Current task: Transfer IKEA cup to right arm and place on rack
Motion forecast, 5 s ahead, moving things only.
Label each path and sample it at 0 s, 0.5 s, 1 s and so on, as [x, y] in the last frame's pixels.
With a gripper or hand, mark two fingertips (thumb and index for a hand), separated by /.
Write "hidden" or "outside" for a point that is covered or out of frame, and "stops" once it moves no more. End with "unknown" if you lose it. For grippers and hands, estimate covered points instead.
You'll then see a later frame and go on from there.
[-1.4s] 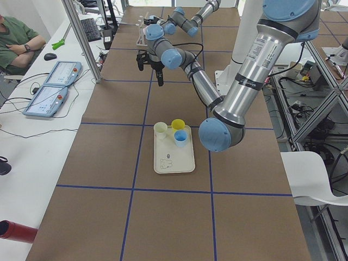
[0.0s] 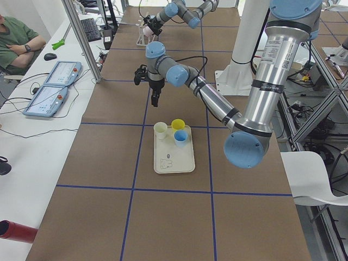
cream cup: [160, 130] [160, 130] [160, 130] [160, 130] [160, 130] [161, 128] [162, 123] [162, 119] [161, 102] [157, 74] hidden
robot's left gripper: [156, 106]/[159, 93] [156, 124]/[161, 112] [155, 133]/[158, 120] [154, 137]/[156, 124] [159, 140]/[161, 127] [161, 140]/[163, 129] [162, 134]/[162, 134] [164, 127]/[164, 126] [160, 107]/[160, 107] [157, 73]/[157, 72] [158, 58]/[157, 58]
robot's right gripper: [152, 34]/[144, 25] [153, 41]/[148, 32] [157, 45]/[153, 37] [159, 45]/[155, 38] [159, 45]/[155, 38] [159, 46]/[155, 38] [160, 46]/[155, 39] [159, 46]/[154, 39] [156, 46]/[151, 39] [158, 47]/[151, 40] [162, 49]/[154, 42]

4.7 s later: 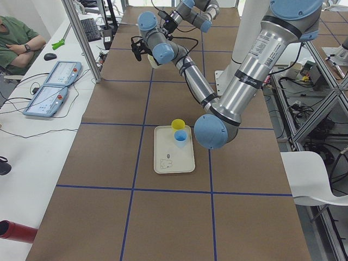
robot's left gripper: [158, 64]/[158, 64] [158, 55]/[158, 55] [159, 49]/[159, 49] [162, 48]/[162, 47] [164, 46]/[164, 46] [166, 46]/[165, 45] [166, 45]/[166, 45] [166, 45]/[165, 42] [168, 49]/[162, 35] [163, 59]/[159, 45] [153, 77]/[150, 63]
robot's right gripper: [160, 48]/[153, 41] [163, 49]/[154, 43] [170, 51]/[159, 45] [170, 51]/[159, 44] [170, 50]/[159, 43] [169, 50]/[158, 43] [168, 50]/[159, 44] [166, 49]/[158, 43] [166, 50]/[159, 44] [164, 53]/[158, 46] [158, 43]/[152, 36]

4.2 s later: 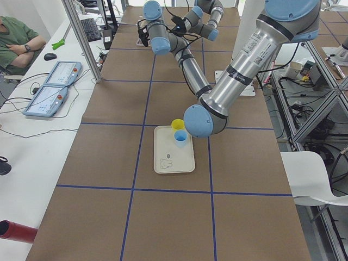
cream cup: hidden hidden hidden [144, 23] [139, 14] [135, 4] [134, 6] [135, 7] [137, 9] [138, 11] [139, 15]
robot's left gripper: [167, 51]/[161, 37] [160, 64]/[156, 50] [149, 84]/[147, 70] [146, 97]/[147, 85] stops
robot's right gripper: [166, 52]/[159, 46] [163, 51]/[157, 44] [155, 39]/[149, 31] [147, 21]/[141, 14] [145, 5]/[138, 1] [139, 2]/[132, 0] [136, 2]/[130, 2] [136, 1]/[131, 3] [137, 2]/[132, 4] [139, 3]/[134, 6] [140, 5]/[135, 7]

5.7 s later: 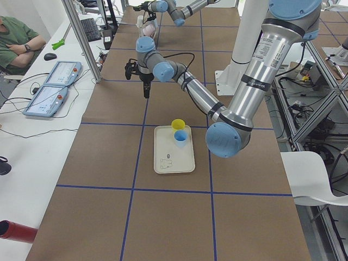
blue cup: [181, 139] [181, 139] [181, 139] [181, 139] [181, 139] [181, 139] [181, 138] [183, 136] [182, 134] [169, 113] [159, 97]
robot's left gripper: [147, 98]/[148, 85] [147, 97]/[148, 85] [148, 102]/[150, 90] [156, 120]/[159, 108] [170, 138]/[173, 125] [178, 145]/[181, 132] [179, 148]/[181, 137] [182, 139]/[182, 138] [182, 138]/[182, 137] [174, 126]/[174, 125] [157, 92]/[157, 92]
robot's right gripper: [142, 5]/[134, 8] [141, 6]/[133, 7] [142, 15]/[133, 8] [143, 20]/[136, 10] [149, 25]/[143, 17] [156, 30]/[150, 23] [158, 31]/[151, 25] [158, 32]/[152, 26] [159, 34]/[153, 28] [160, 36]/[153, 30] [158, 37]/[150, 30]

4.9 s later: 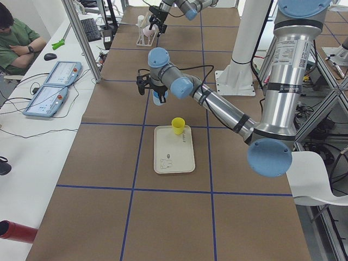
human hand on the right: [12, 46]/[10, 48] [11, 36]/[9, 35] [11, 26]/[8, 22] [10, 15]/[7, 9] [13, 20]/[9, 16] [10, 21]/[6, 17] [5, 20]/[2, 16] stops
robot's left gripper: [162, 101]/[162, 101] [148, 72]/[148, 72] [147, 56]/[147, 56] [147, 47]/[146, 47] [149, 42]/[148, 42] [152, 40]/[152, 39] [155, 39]/[155, 39] stops
robot's right gripper: [158, 37]/[151, 30] [156, 39]/[147, 32] [155, 43]/[146, 36] [157, 45]/[147, 38] [159, 47]/[149, 40] [159, 44]/[150, 37] [160, 44]/[150, 37] [160, 45]/[151, 37] [160, 44]/[150, 37] stops

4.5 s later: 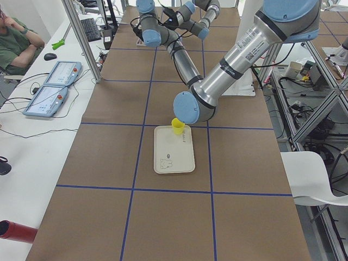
robot's left gripper: [158, 38]/[158, 38] [158, 38]/[158, 38] [161, 40]/[155, 33] [162, 44]/[153, 32] [159, 56]/[153, 44] [156, 69]/[152, 56] [153, 85]/[153, 73] [155, 95]/[156, 83] stops
robot's right gripper: [159, 44]/[150, 37] [158, 44]/[151, 39] [158, 45]/[151, 40] [156, 48]/[150, 42] [153, 47]/[148, 40] [150, 36]/[145, 29] [146, 22]/[140, 15] [144, 11]/[137, 5] [140, 1]/outside outside outside/[132, 0]

